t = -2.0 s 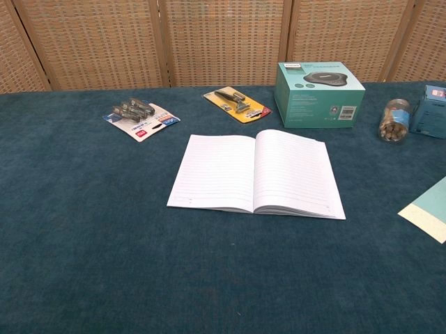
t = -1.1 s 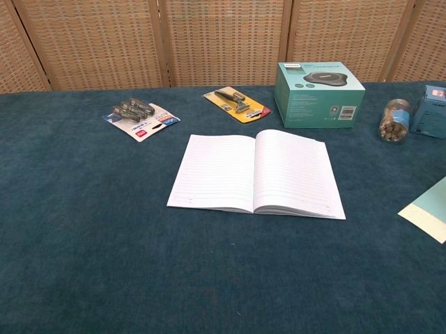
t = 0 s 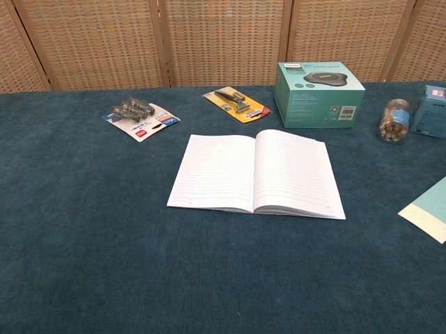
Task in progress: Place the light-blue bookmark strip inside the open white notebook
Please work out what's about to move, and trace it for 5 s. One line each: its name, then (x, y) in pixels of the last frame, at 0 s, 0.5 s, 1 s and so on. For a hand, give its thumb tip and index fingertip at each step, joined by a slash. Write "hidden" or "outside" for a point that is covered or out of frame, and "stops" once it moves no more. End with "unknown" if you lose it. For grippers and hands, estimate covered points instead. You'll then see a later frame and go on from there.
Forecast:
light-blue bookmark strip: (432, 209) (432, 209) (433, 210) (436, 215) (438, 219) stops
silver five-fingered robot hand: outside outside outside outside outside outside outside (445, 221)/(443, 188) (445, 233)/(438, 199) (445, 237)/(436, 202) (445, 238)/(444, 206)

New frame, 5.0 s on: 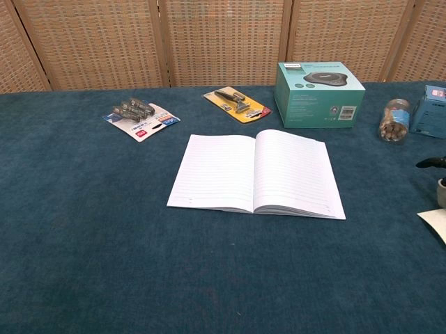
light-blue bookmark strip: (440, 222) (438, 189) (414, 109) (277, 102) (242, 119) (238, 129) (235, 150) (226, 168) stops
silver five-fingered robot hand: (445, 238)/(444, 206) (445, 209)/(437, 175) (424, 131)/(376, 97) (291, 121)/(241, 102) (259, 135)/(212, 129) (252, 150)/(207, 151) (249, 167)/(204, 174) (239, 160)/(181, 168) (232, 143)/(183, 137) (232, 157)/(197, 155) (237, 170)/(210, 175)

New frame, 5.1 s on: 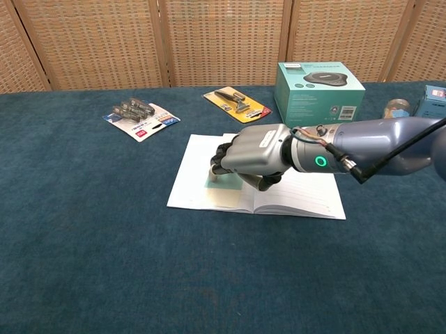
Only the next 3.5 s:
light-blue bookmark strip: (229, 169) (242, 173) (249, 174) (257, 173) (263, 172) (264, 175) stops
open white notebook: (256, 175) (268, 175) (275, 176) (281, 176) stops
silver five-fingered robot hand: (238, 173)/(213, 180) (259, 180)/(230, 185) (268, 182)/(238, 188) (280, 181)/(249, 185) (291, 179)/(260, 183) (298, 183)/(266, 186) (299, 182)/(267, 185) (289, 169)/(256, 173)

